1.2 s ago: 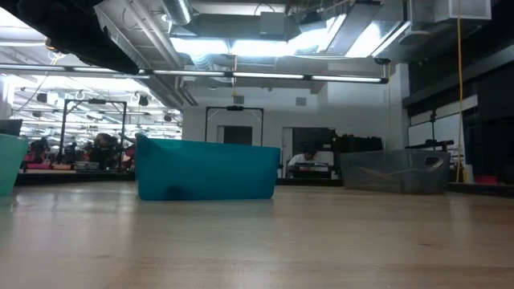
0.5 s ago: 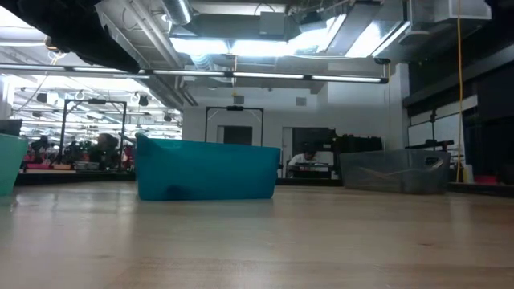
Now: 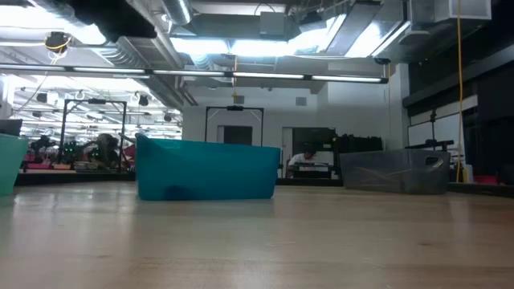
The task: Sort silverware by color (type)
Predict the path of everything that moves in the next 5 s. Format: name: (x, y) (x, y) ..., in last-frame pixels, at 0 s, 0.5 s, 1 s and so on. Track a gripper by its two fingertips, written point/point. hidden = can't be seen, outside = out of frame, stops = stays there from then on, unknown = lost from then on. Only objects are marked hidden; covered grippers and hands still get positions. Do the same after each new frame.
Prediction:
robot's left gripper: (157, 37)/(155, 32) (129, 13)/(126, 7) (119, 23)/(116, 17) (122, 27)/(119, 22) (131, 43)/(127, 39) (139, 59)/(136, 56) (140, 76)/(137, 72) stops
robot's right gripper: outside outside outside outside outside outside (403, 6)/(396, 11) (413, 28)/(406, 33) (410, 54)/(406, 58) (413, 48)/(408, 52) (413, 63)/(408, 67)

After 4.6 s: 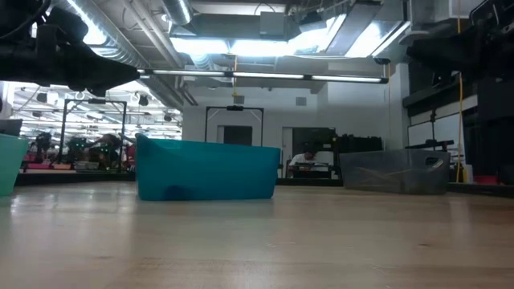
robot's right gripper: (415, 45)/(410, 49) (412, 69)/(407, 72) (411, 70)/(407, 72) (405, 75)/(403, 76) (403, 83)/(399, 84) stops

